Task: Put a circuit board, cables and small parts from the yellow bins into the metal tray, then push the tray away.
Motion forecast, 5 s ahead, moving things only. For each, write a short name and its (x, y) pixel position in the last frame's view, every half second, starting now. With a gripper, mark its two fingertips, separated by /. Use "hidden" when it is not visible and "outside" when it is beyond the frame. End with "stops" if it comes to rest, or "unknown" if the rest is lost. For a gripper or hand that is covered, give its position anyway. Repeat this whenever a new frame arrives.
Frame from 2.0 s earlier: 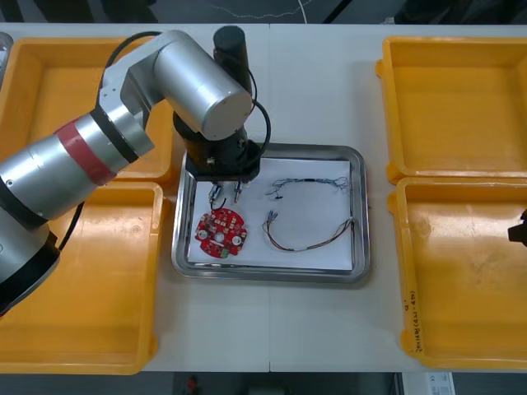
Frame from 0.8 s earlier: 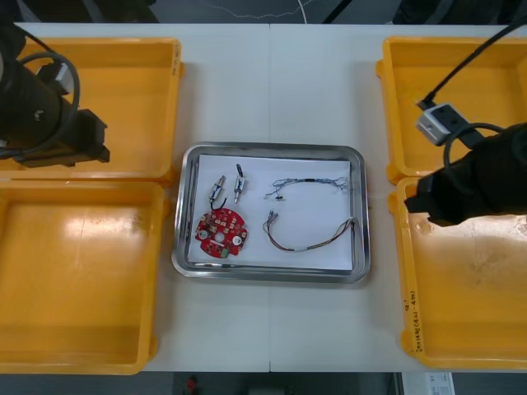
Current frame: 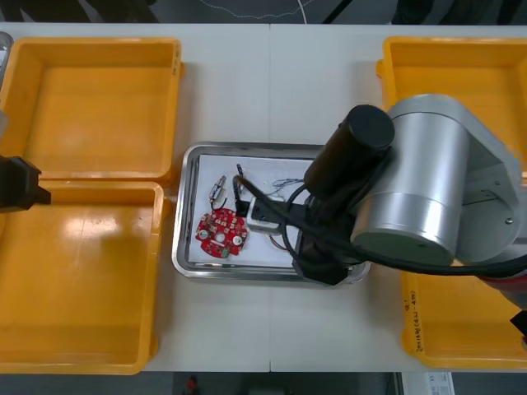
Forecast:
metal tray with electronic parts: (271, 212) (271, 212) (271, 212) (271, 212) (271, 203) (270, 192) (270, 176) (273, 140) (281, 110) (279, 95) (279, 84)
robot's left gripper: (47, 200)/(15, 205) (43, 212)/(10, 217) stops
robot's right gripper: (304, 264)/(311, 233) (285, 286)/(286, 256) (276, 294)/(276, 265) (277, 292)/(277, 264) (274, 279)/(274, 271) (273, 270)/(274, 262) (276, 239)/(276, 231) (279, 198)/(279, 191) (285, 166)/(286, 160) (278, 149)/(278, 143) (280, 137)/(280, 131)

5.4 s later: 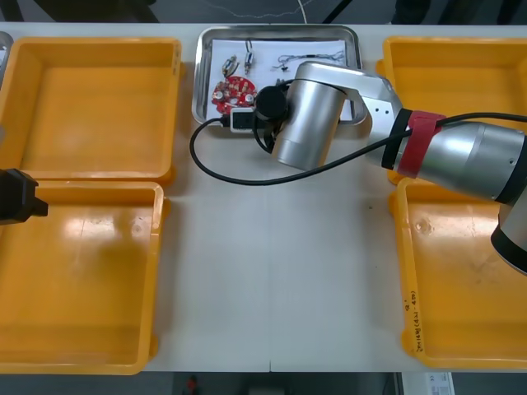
robot's right gripper: (282, 125)/(282, 120) (283, 136)/(284, 111) (279, 142)/(284, 116) (332, 179)/(344, 153) (400, 186)/(426, 169) (494, 223)/(525, 216) (521, 243)/outside (519, 239)/outside outside (519, 213)/outside (519, 213)/outside

